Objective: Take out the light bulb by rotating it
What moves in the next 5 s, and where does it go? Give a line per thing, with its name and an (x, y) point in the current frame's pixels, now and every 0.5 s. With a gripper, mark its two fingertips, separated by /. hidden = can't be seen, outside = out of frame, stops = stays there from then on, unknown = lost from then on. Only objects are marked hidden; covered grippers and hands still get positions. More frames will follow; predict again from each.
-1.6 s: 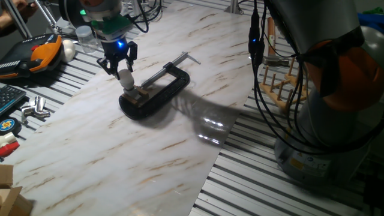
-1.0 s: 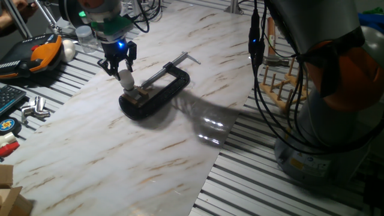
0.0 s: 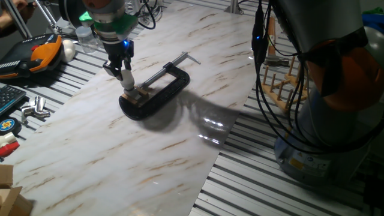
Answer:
gripper: (120, 78)/(127, 69) (120, 78)/(126, 69) (121, 78)/(124, 69) (122, 78)/(124, 69) (121, 78)/(123, 69) (119, 78)/(124, 67) (113, 75)/(125, 59) (114, 71)/(125, 61) (116, 68)/(123, 64) (113, 68)/(126, 63) (112, 68)/(126, 63)

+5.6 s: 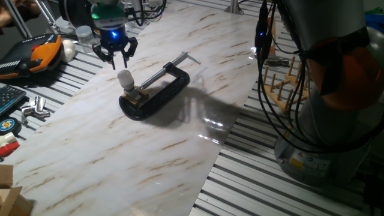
gripper: (115, 66)/(124, 65) (110, 66)/(128, 64) (106, 63)/(132, 64) (107, 63)/(132, 66) (109, 62)/(131, 67) (111, 62)/(131, 69) (113, 61)/(130, 71) (115, 60)/(128, 72) (117, 60)/(126, 74) (119, 60)/(124, 74) (121, 60)/(122, 75)

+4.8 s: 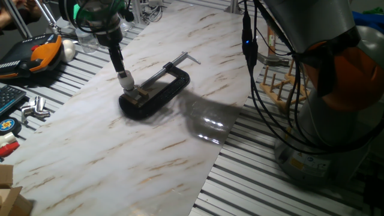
gripper: (120, 60)/(123, 75) (123, 62)/(122, 78) (125, 64)/(120, 80) (125, 68)/(122, 80) (125, 68)/(122, 81) (126, 70)/(123, 83) stops

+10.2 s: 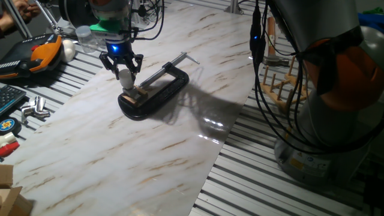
white light bulb: (127, 80) (126, 79) (125, 78) (122, 76) (118, 79) (114, 86) (110, 93) (110, 97) (110, 99) (110, 100) (111, 107)
gripper: (119, 77)/(132, 78) (119, 77)/(132, 77) (119, 77)/(132, 77) (115, 74)/(129, 73) (108, 75)/(122, 74) (104, 83)/(118, 83) (103, 90)/(116, 91) (103, 93)/(116, 95) (103, 95)/(116, 99) stops

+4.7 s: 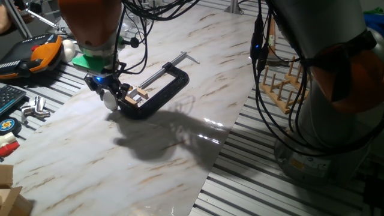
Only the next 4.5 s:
white light bulb: (110, 100) (112, 112) (114, 122) stops
gripper: (104, 97)/(116, 101) (104, 97)/(116, 101) (101, 95)/(119, 102) (99, 92)/(120, 98) (103, 81)/(114, 84) (114, 73)/(116, 74) (120, 64)/(120, 64) (124, 59)/(124, 59) stops

